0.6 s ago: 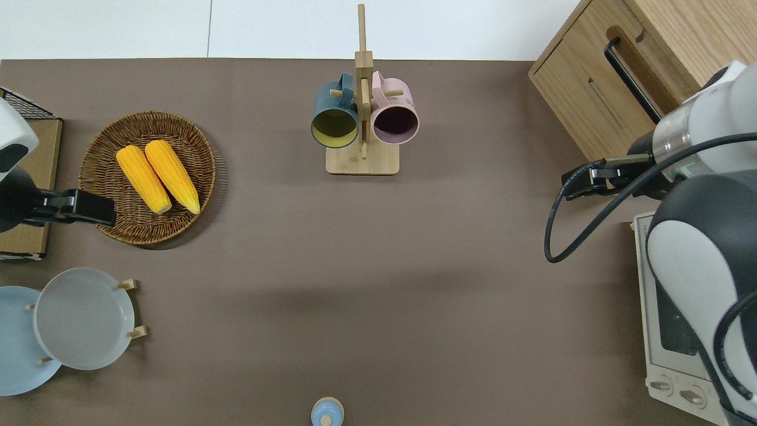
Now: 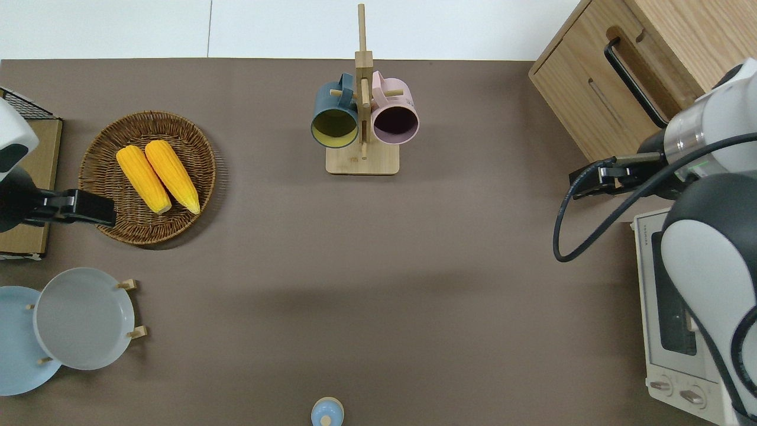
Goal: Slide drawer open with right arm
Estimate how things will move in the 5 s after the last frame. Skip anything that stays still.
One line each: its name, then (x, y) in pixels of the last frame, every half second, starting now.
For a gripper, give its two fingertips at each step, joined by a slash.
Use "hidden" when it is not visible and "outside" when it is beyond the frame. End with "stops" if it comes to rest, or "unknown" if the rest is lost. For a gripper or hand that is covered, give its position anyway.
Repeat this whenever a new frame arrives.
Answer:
wooden drawer with black handle: (707, 50) (707, 50) (707, 50) (707, 50) (707, 50) (707, 50) (707, 50) (707, 50) (704, 52) (684, 63) (642, 87)
right gripper: (570, 176)/(574, 193) (615, 153)/(619, 168) (660, 130)/(665, 144) (700, 107)/(705, 119) (664, 78)/(671, 91) (631, 78)/(638, 88) (637, 64)/(643, 72) (644, 64)/(650, 71) (634, 73)/(642, 80) (614, 87)/(621, 94) (568, 112)/(574, 120)

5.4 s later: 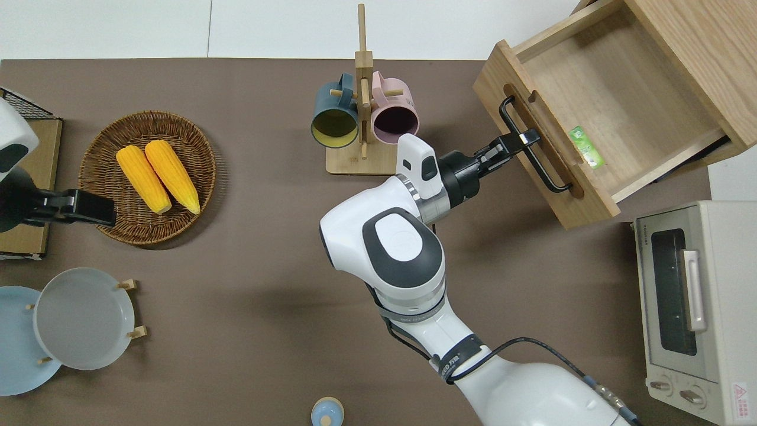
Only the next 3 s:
wooden drawer with black handle: (609, 105) (601, 110) (594, 114) (587, 118) stops
small green packet: (585, 147) (577, 153) (569, 159) (562, 164) (562, 164) hidden (562, 164)
right gripper: (531, 133)/(537, 141) (518, 142)/(523, 150) (504, 151)/(510, 159) (493, 162)/(498, 170) (513, 201)/(516, 214) (642, 194)/(645, 208) (598, 170)/(601, 188)

